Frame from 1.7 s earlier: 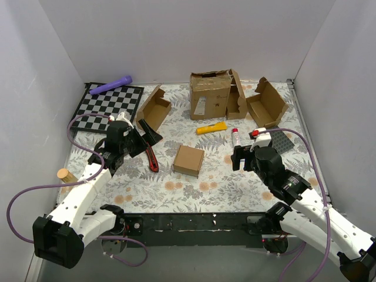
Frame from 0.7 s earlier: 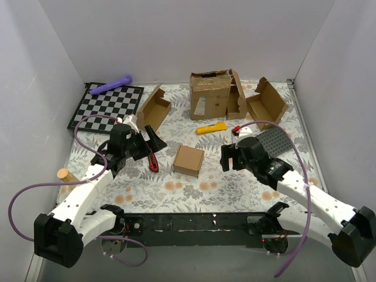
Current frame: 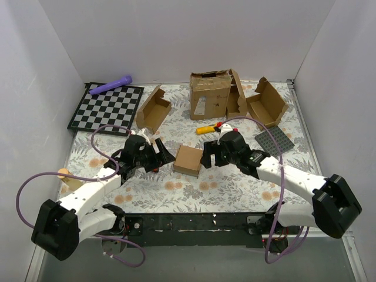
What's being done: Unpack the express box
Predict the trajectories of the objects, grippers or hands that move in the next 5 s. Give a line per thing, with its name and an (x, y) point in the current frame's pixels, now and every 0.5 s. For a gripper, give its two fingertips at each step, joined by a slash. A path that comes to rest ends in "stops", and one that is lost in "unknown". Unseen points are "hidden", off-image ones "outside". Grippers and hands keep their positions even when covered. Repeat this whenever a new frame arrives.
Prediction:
small taped cardboard box: (189, 160) (189, 160) (189, 160) (189, 160) (189, 161) (189, 162) (190, 164) (190, 168) (190, 164) (191, 163) (192, 162)
robot's left gripper: (162, 164)/(175, 158) (165, 164)/(178, 157) (167, 157)/(169, 156) (168, 161)/(169, 160) (174, 161)/(175, 161) (174, 164)/(175, 163) (175, 162)/(176, 162) (175, 161)/(176, 160) (175, 157)/(176, 157) (177, 153)/(178, 152) (164, 150)/(174, 145)
robot's right gripper: (201, 160)/(217, 156) (195, 157)/(210, 154) (207, 166)/(211, 166) (205, 169)/(205, 169) (201, 169)/(201, 169) (202, 170)/(202, 170) (204, 167)/(204, 167) (204, 161)/(204, 161) (204, 160)/(204, 160) (202, 154)/(202, 154) (199, 150)/(207, 149)

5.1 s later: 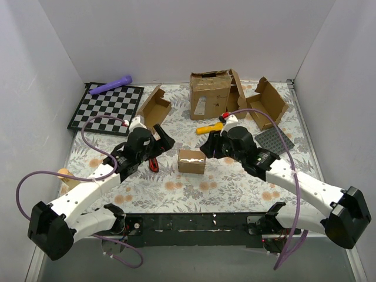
red and black utility knife: (151, 157) (151, 157) (151, 157) (149, 159) (148, 145) (162, 140) (174, 139) (173, 138) (172, 139) (183, 137) (194, 145)
robot's left gripper: (157, 149)/(173, 140) (139, 166)/(156, 154) (143, 164)/(159, 154) (145, 161)/(151, 158) (145, 148)/(151, 144) (166, 143)/(172, 139) (173, 142)/(178, 139) (173, 140)/(179, 136) (173, 140)/(178, 136) (162, 143)/(176, 136) (167, 140)/(179, 143)
robot's right gripper: (200, 148)/(209, 146) (209, 160)/(217, 157) (209, 162)/(216, 159) (210, 160)/(218, 157) (203, 163)/(214, 156) (186, 166)/(196, 155) (181, 156)/(194, 148) (173, 148)/(185, 143) (175, 149)/(175, 148) (187, 145)/(188, 145) (199, 156)/(200, 155)

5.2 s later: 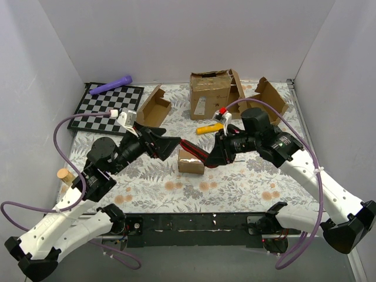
red and black utility knife: (196, 152) (203, 165) (203, 168) (204, 171) (209, 158) (206, 149) (205, 151) stops
robot's left gripper: (166, 130)/(181, 138) (193, 145)/(198, 161) (199, 163)/(199, 171) (199, 169)/(198, 172) (199, 159)/(200, 162) (198, 151)/(199, 154) (199, 154)/(200, 156) (201, 155)/(201, 158) stops
robot's right gripper: (204, 162)/(205, 161) (212, 176)/(213, 174) (212, 177)/(213, 175) (212, 178)/(213, 173) (214, 155)/(224, 145) (213, 142)/(221, 135) (204, 142)/(208, 136) (202, 150)/(206, 144) (202, 152)/(204, 146) (202, 151)/(203, 147) (202, 151)/(202, 149)

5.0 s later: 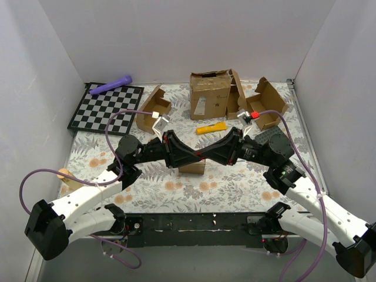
red and black utility knife: (204, 153) (215, 148) (232, 153) (237, 155) (230, 157) (224, 154) (220, 151) (216, 149) (225, 148) (227, 150) (227, 152)
robot's left gripper: (201, 156)/(201, 158) (186, 133)/(196, 144) (171, 146)/(190, 145) (169, 153)/(188, 152) (172, 159)/(186, 157) (175, 162)/(185, 160) (171, 159)/(183, 156) (167, 159)/(182, 156) (178, 150)/(192, 163) (182, 148)/(190, 167) (183, 150)/(189, 169)
robot's right gripper: (202, 151)/(202, 149) (218, 145)/(219, 143) (230, 150)/(234, 150) (234, 152)/(237, 152) (227, 156)/(230, 156) (219, 153)/(222, 153) (215, 149)/(218, 149) (210, 147)/(213, 147) (220, 145)/(223, 144) (223, 147)/(226, 147) (223, 149)/(226, 149)

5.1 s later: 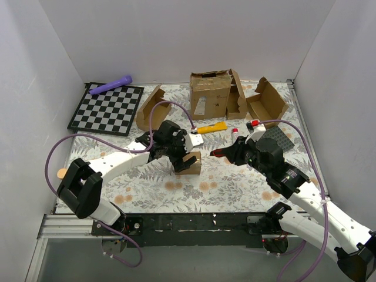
robot's left gripper: (183, 150)/(189, 168) (184, 153)/(189, 166) (187, 157)/(191, 170) stops
robot's right gripper: (223, 149)/(226, 149) (224, 149)/(227, 148) (221, 152)/(224, 151) (220, 156)/(223, 156) (220, 150)/(223, 150) (218, 152)/(220, 152) (217, 153)/(219, 152) (217, 153)/(220, 153) (218, 154)/(221, 154) stops

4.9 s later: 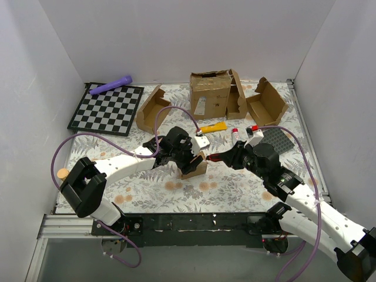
red and black utility knife: (223, 157) (224, 158) (224, 160) (226, 162) (226, 173) (227, 168) (228, 163) (218, 167) (210, 163) (209, 154) (209, 148)
robot's left gripper: (189, 158)/(195, 169) (189, 158)/(195, 169) (189, 158)/(195, 169) (190, 158)/(196, 169) (189, 156)/(195, 167) (184, 156)/(191, 171) (181, 133)/(196, 150) (167, 142)/(184, 148) (173, 151)/(178, 151) (180, 162)/(182, 162) (172, 159)/(184, 161)
robot's right gripper: (219, 155)/(222, 155) (220, 157)/(223, 156) (221, 159)/(224, 158) (222, 160)/(225, 160) (223, 171)/(226, 171) (227, 161)/(230, 161) (226, 159)/(229, 159) (213, 167)/(216, 167) (206, 163)/(209, 162) (202, 153)/(205, 153) (201, 148)/(204, 148)

